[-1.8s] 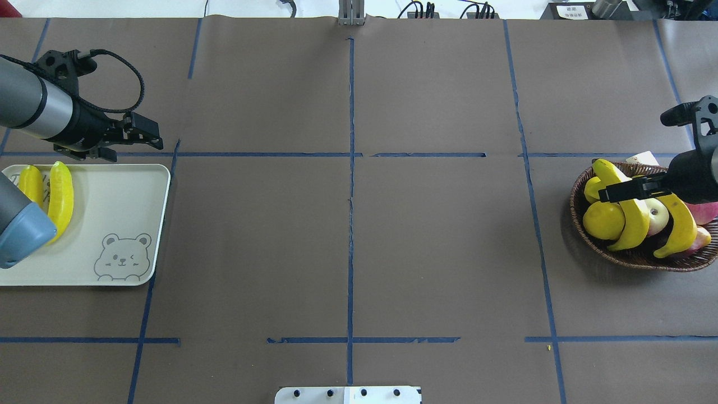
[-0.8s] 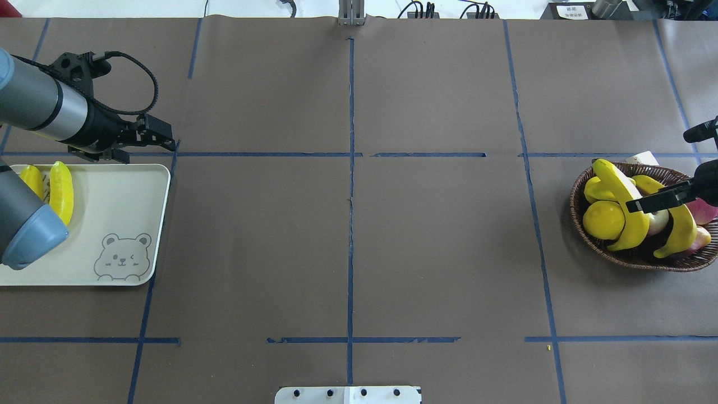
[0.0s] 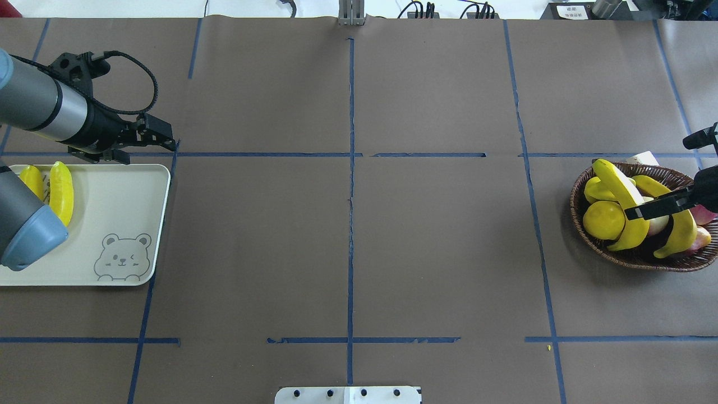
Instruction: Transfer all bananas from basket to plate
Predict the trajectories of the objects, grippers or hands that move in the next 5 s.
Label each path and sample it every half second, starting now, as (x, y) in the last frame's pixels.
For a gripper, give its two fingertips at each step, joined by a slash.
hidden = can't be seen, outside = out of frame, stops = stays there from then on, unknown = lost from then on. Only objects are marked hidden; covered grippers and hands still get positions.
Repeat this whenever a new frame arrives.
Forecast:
bright yellow banana: (629, 205) (629, 205) (629, 205) (629, 205) (628, 206) (623, 203) (606, 182) (589, 161) (517, 155) (419, 157) (356, 171)
robot's left gripper: (131, 159)/(173, 147) (130, 159)/(172, 147) (130, 160)/(172, 148) (129, 160)/(172, 148) (129, 160)/(171, 148) (129, 159)/(172, 147) (130, 159)/(172, 147) (137, 157)/(179, 145) (173, 146)/(214, 130) (224, 150)/(258, 126) (269, 156)/(301, 131)
robot's right gripper: (626, 214)/(654, 203) (626, 215)/(652, 205) (625, 217)/(649, 208) (622, 221)/(646, 211) (623, 222)/(640, 215) (626, 224)/(637, 219) (643, 215)/(653, 211) (609, 181)/(618, 178) (496, 155)/(509, 156) (401, 168)/(416, 170) (338, 191)/(356, 192)

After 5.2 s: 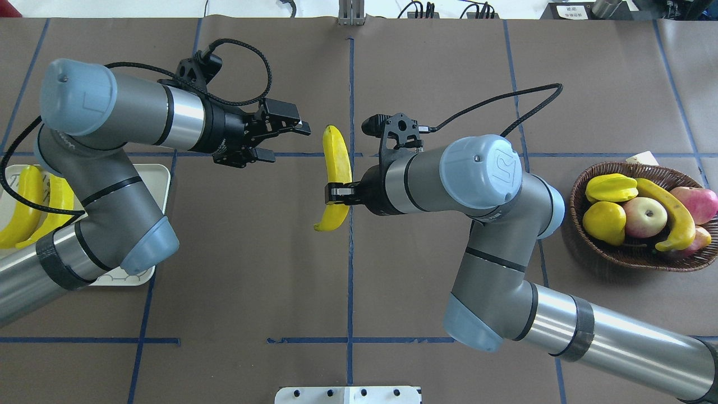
bright yellow banana: (337, 178) (326, 186) (321, 189) (321, 190) (321, 191) (320, 193) (297, 182) (262, 166) (184, 165) (107, 199) (85, 211)
robot's left gripper: (275, 156)/(308, 131) (287, 161)/(320, 137) (300, 175)/(333, 154) (309, 188)/(341, 169) (321, 186)/(338, 176) (322, 185)/(335, 178) (314, 175)/(326, 168) (277, 157)/(289, 150) (185, 152)/(199, 147) (105, 187)/(120, 183) (77, 202)/(92, 198)
robot's right gripper: (329, 197)/(347, 197) (316, 206)/(335, 206) (312, 208)/(331, 207) (312, 210)/(331, 209) (313, 210)/(331, 210) (308, 208)/(336, 208) (307, 208)/(353, 208) (343, 216)/(392, 216) (396, 208)/(444, 208) (407, 206)/(454, 206) (405, 205)/(452, 205)

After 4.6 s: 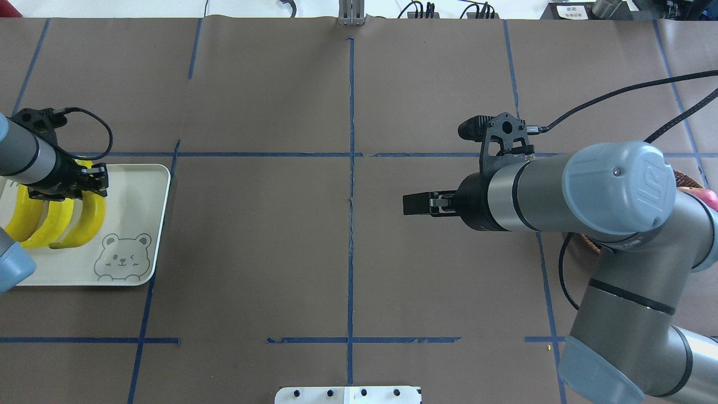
robot's left gripper: (90, 196)/(105, 191) (77, 202)/(92, 198) (64, 200)/(105, 189) (61, 185)/(111, 177) (73, 170)/(125, 165) (83, 165)/(134, 161) (89, 163)/(140, 158) stops
robot's right gripper: (407, 206)/(454, 206) (404, 204)/(452, 204) (414, 197)/(461, 198) (475, 192)/(521, 189) (586, 182)/(633, 185) (669, 188)/(715, 202) (695, 211)/outside (694, 217)/outside (676, 226)/outside (668, 223)/(712, 235) (665, 223)/(708, 234)

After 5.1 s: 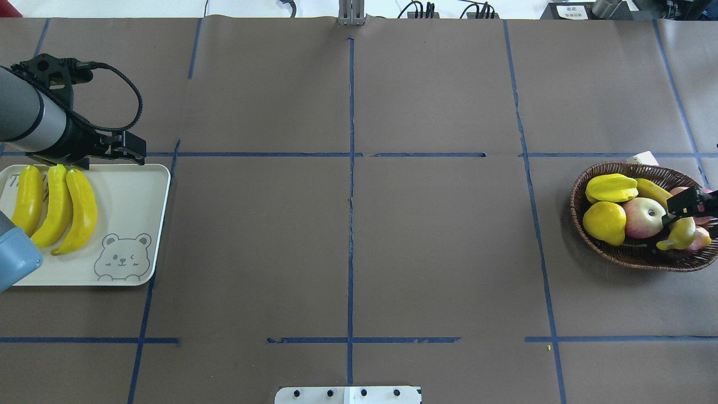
darker yellow banana: (674, 213) (679, 201) (684, 189) (684, 168) (607, 126) (499, 131) (414, 147) (376, 163) (360, 176) (356, 182) (354, 183)
robot's left gripper: (90, 164)/(141, 160) (90, 164)/(141, 160) (90, 164)/(141, 160) (94, 164)/(145, 158) (119, 161)/(168, 154) (157, 153)/(205, 137) (222, 161)/(261, 133) (275, 169)/(309, 134) (300, 166)/(333, 131) (315, 168)/(348, 133) (326, 170)/(359, 137)
robot's right gripper: (664, 223)/(707, 234) (665, 228)/(697, 236) (671, 227)/(690, 232) (688, 189)/(708, 193) (605, 140)/(625, 139) (479, 147)/(500, 144) (414, 164)/(436, 163) (374, 183)/(396, 183) (362, 195)/(385, 194) (355, 198)/(378, 198) (354, 199)/(377, 198)

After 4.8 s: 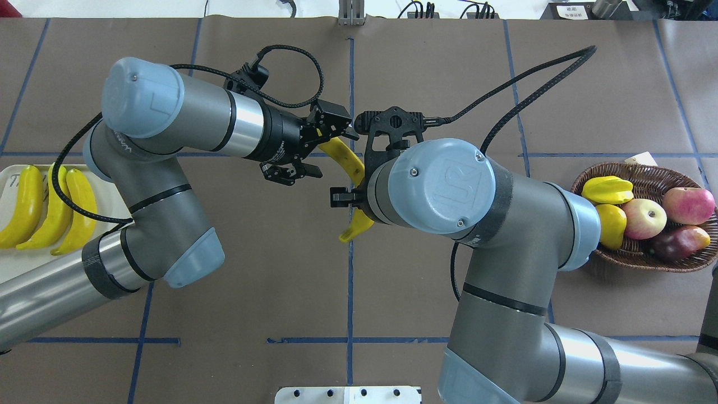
darker yellow banana: (355, 185) (353, 179) (351, 173) (343, 164) (307, 140) (234, 135) (179, 135) (138, 135) (99, 98) (72, 118) (76, 156)
robot's left gripper: (322, 170)/(355, 136) (333, 167)/(358, 143) (338, 161)/(352, 147) (335, 155)/(347, 143) (301, 129)/(313, 115) (219, 118)/(231, 105) (149, 139)/(161, 129) (118, 126)/(131, 118) (81, 85)/(96, 80) (43, 105)/(62, 103) (64, 152)/(82, 151)
robot's right gripper: (354, 198)/(377, 198) (355, 199)/(378, 198) (353, 199)/(379, 198) (344, 200)/(398, 198) (389, 187)/(444, 188) (428, 174)/(482, 175) (455, 166)/(508, 163) (460, 163)/(513, 160) stops

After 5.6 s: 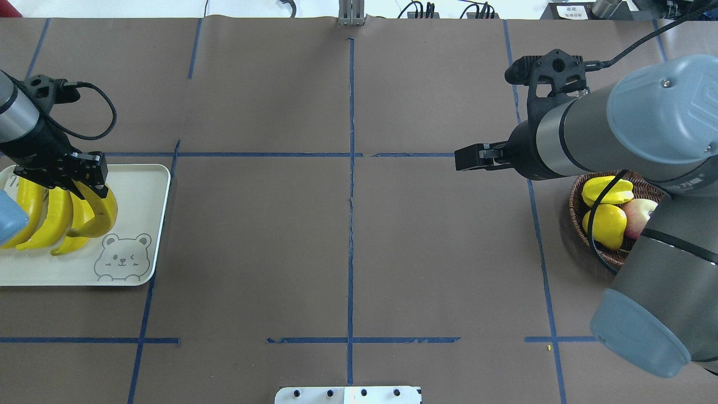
darker yellow banana: (96, 206) (100, 217) (104, 228) (112, 231) (125, 226) (137, 221) (145, 218) stops
robot's left gripper: (87, 196)/(105, 194) (94, 210)/(111, 208) (96, 216)/(113, 214) (99, 223)/(116, 221) (101, 225)/(118, 223) (85, 218)/(126, 212) (52, 176)/(99, 167) outside/(39, 122) outside outside outside
robot's right gripper: (463, 164)/(516, 161) (464, 164)/(517, 161) (464, 165)/(517, 161) (466, 166)/(519, 162) (465, 166)/(518, 162) (463, 166)/(516, 162) (471, 157)/(524, 153) (533, 138)/(586, 127) (641, 116)/(690, 100) outside outside

